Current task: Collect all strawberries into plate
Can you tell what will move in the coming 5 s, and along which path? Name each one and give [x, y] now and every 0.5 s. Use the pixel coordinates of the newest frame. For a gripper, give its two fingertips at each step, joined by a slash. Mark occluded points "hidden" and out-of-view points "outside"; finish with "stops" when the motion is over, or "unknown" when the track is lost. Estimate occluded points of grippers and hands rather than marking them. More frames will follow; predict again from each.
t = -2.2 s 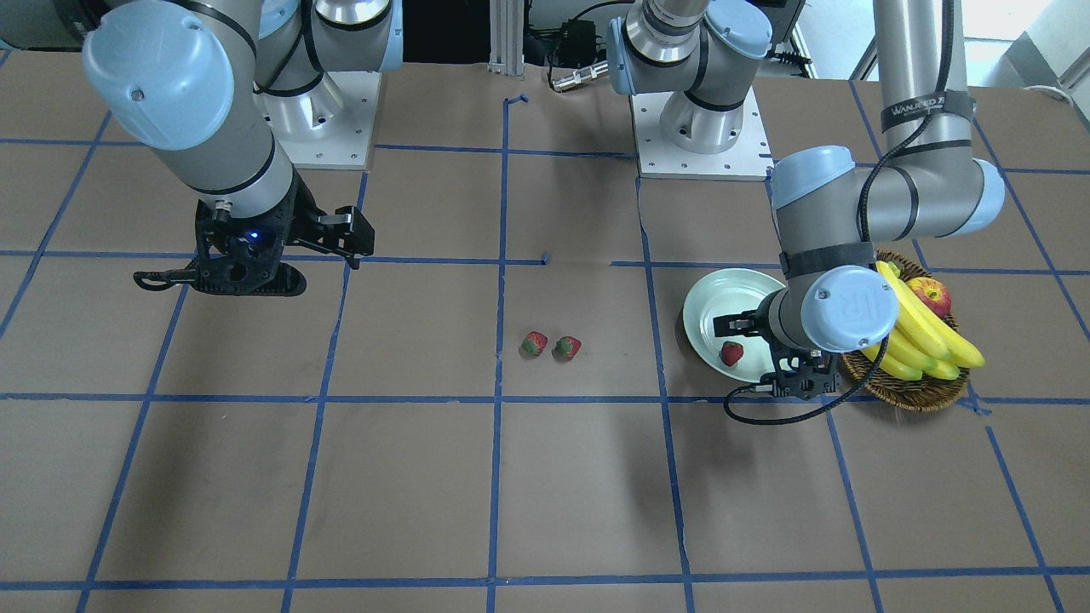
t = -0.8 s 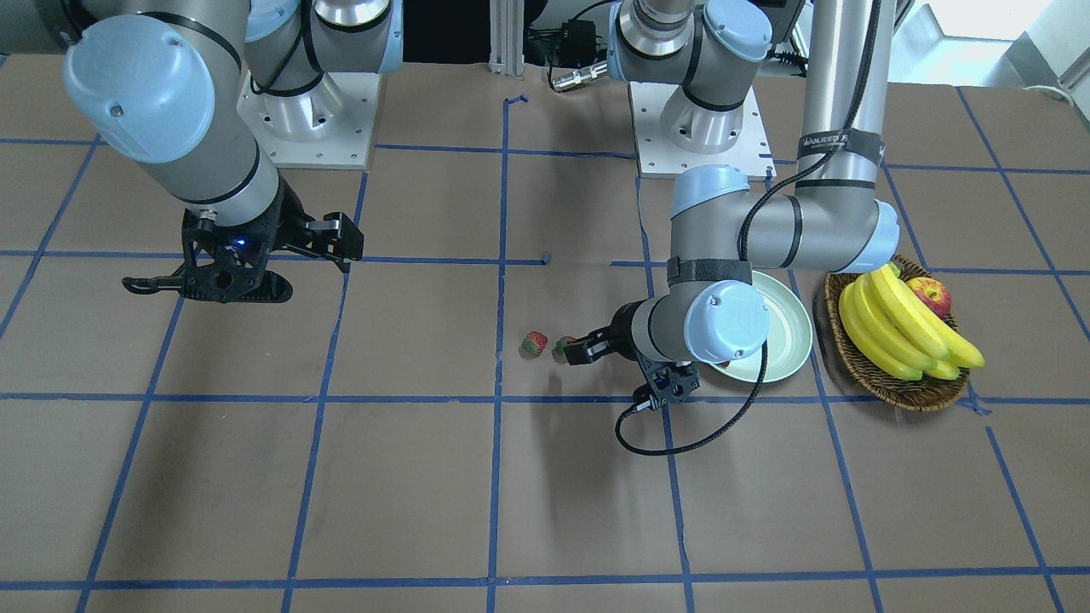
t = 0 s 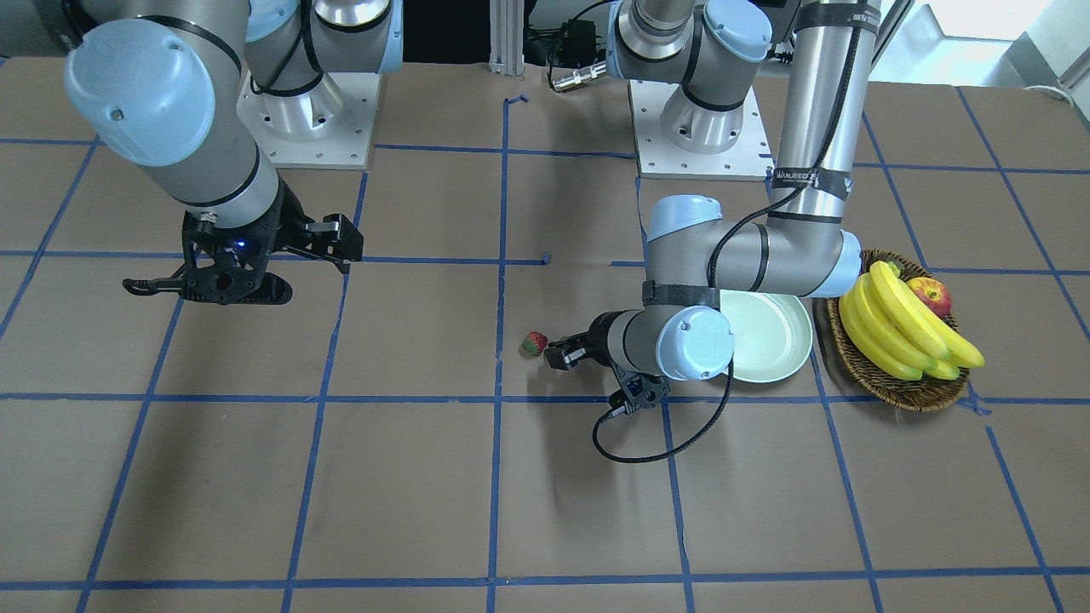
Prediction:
red strawberry: [567, 347] hidden hidden hidden hidden hidden hidden hidden [751, 305] stops
robot's left gripper: [596, 325]/[552, 349] [593, 341]/[570, 350] [617, 355]/[596, 362] [713, 331]/[690, 334] [774, 303]/[740, 303] [777, 319]/[716, 320] [714, 342]/[655, 348] [635, 357]/[580, 366] [588, 349]/[534, 362] [564, 343]/[516, 355] [548, 345]/[524, 351]

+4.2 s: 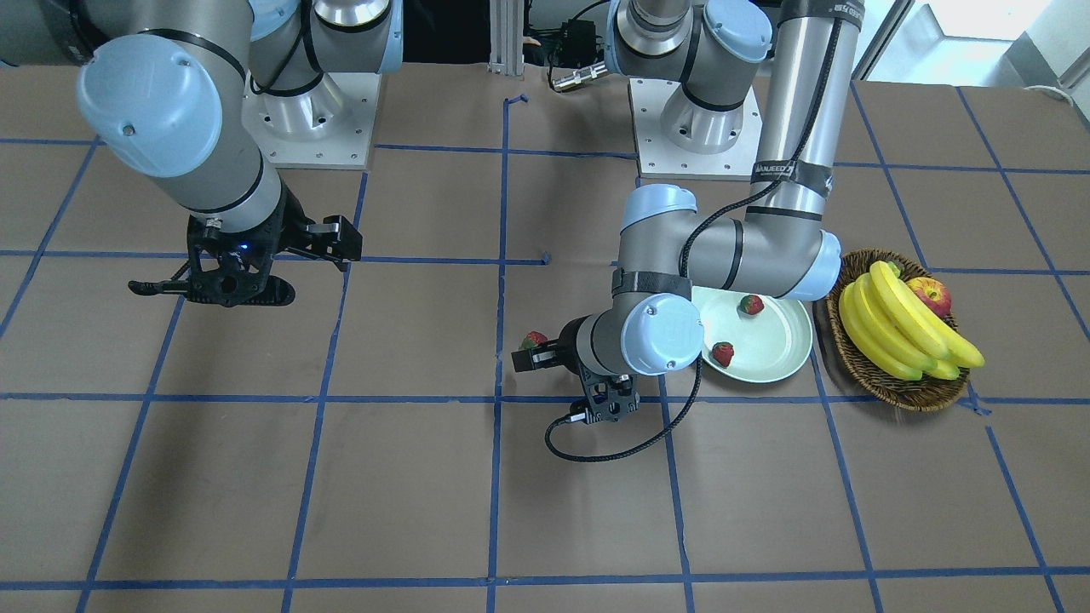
red strawberry: [533, 344] [536, 343] [539, 341] hidden hidden hidden hidden hidden [760, 303] hidden hidden
robot's left gripper: [577, 346]/[524, 360] [556, 343]/[519, 353] [547, 346]/[525, 351] [567, 352]/[543, 356] [649, 358]/[626, 361] [722, 349]/[699, 349] [745, 338]/[719, 336] [764, 333]/[705, 327] [796, 354]/[729, 351] [799, 340]/[723, 335] [784, 284]/[707, 290]
robot's right gripper: [343, 265]/[267, 263] [345, 266]/[269, 264] [339, 268]/[263, 265] [323, 269]/[247, 266] [321, 270]/[244, 266] [317, 270]/[240, 266] [317, 270]/[240, 266] [318, 272]/[241, 267] [318, 270]/[241, 265] [316, 269]/[238, 264] [309, 272]/[230, 266]

